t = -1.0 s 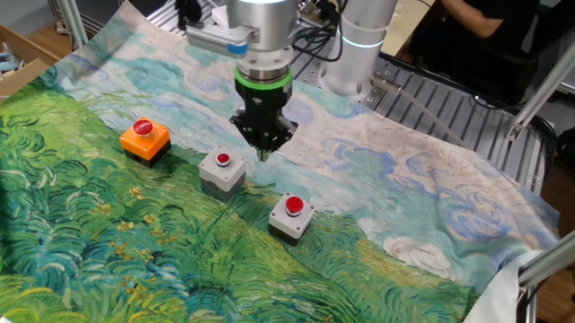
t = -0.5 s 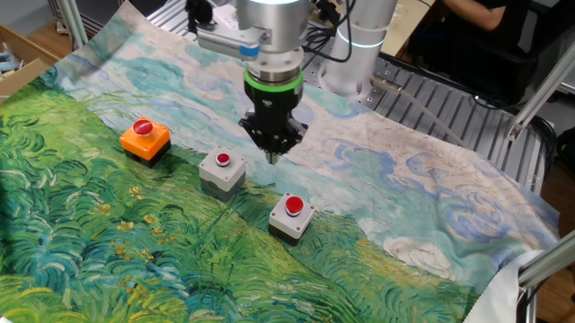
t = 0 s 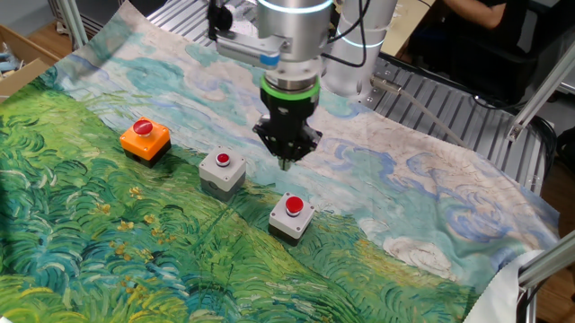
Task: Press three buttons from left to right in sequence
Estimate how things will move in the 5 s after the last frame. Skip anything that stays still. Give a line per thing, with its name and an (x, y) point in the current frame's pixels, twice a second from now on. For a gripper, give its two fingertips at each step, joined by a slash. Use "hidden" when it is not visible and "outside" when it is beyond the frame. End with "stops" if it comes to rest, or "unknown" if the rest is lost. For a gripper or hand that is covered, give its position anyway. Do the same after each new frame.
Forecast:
gripper: (289, 167)/(289, 167) (296, 175)/(296, 175) (300, 182)/(300, 182) (301, 189)/(301, 189) (301, 198)/(301, 198) (300, 204)/(300, 204) (299, 206)/(299, 206) (299, 207)/(299, 207) (298, 196)/(298, 196) (304, 179)/(304, 179) (308, 175)/(308, 175)

